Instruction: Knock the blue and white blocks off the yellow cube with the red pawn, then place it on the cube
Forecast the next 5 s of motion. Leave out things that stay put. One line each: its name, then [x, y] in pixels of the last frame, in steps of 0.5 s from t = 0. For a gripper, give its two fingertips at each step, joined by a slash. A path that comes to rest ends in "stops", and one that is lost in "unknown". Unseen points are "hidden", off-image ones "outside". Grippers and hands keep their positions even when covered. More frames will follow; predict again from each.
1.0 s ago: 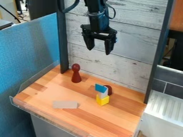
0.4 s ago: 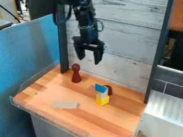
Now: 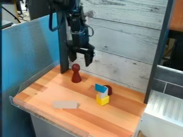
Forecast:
red pawn: [76, 74] [76, 74] [76, 74] [75, 75] [88, 71] [107, 61] [114, 68] [111, 80] [104, 86] [98, 90] [97, 86]
white wooden block: [103, 93] [103, 93] [103, 93] [103, 93] [103, 93] [103, 93] [103, 93] [103, 93] [103, 93] [102, 93] [98, 94]
black robot gripper: [73, 62]/[87, 66] [70, 67]/[84, 71] [69, 67]/[81, 71] [70, 71]/[79, 73] [82, 66]/[92, 69] [99, 56]/[111, 59] [106, 62]/[118, 65] [102, 74]/[114, 76] [96, 81]/[108, 83] [91, 84]/[103, 87] [93, 80]/[103, 86]

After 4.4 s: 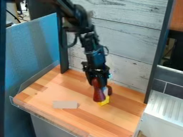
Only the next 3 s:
red pawn: [98, 90] [97, 87] [97, 84] [94, 79] [97, 83] [99, 86] [100, 86]
white wooden block: [103, 93] [99, 94] [95, 95] [93, 95] stops
black robot gripper: [91, 85]/[103, 88] [92, 81]/[103, 86] [94, 76]/[103, 84] [90, 72]/[100, 80] [92, 77]/[102, 84] [94, 79]/[104, 86] [95, 80]/[105, 86]

